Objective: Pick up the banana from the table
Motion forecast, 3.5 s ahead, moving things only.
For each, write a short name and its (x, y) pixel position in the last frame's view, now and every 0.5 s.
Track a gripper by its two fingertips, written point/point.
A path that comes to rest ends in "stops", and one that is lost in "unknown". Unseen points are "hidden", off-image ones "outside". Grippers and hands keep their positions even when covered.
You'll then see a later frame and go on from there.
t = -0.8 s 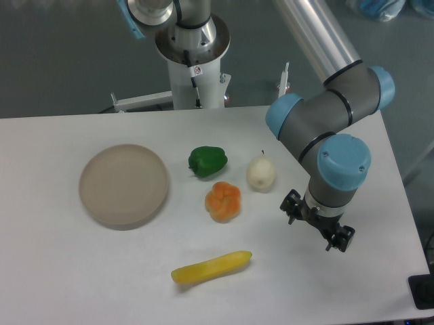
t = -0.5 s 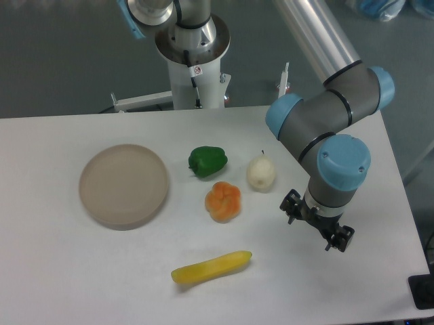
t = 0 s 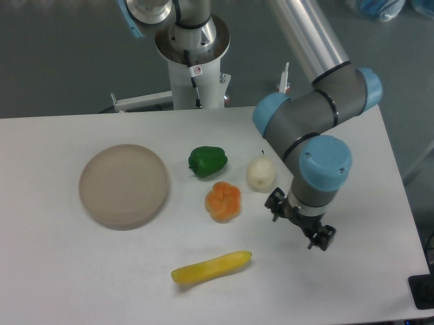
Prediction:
yellow banana: (212, 267) (212, 267) (212, 267) (211, 267) (212, 265) (226, 249) (268, 221) (303, 211)
gripper: (312, 243)/(280, 218) (256, 247)/(229, 218) (231, 270)/(207, 241) (226, 279)/(203, 250) (213, 268)/(211, 265) (221, 250)/(221, 250) (272, 212)/(272, 212) (309, 218)/(309, 218)

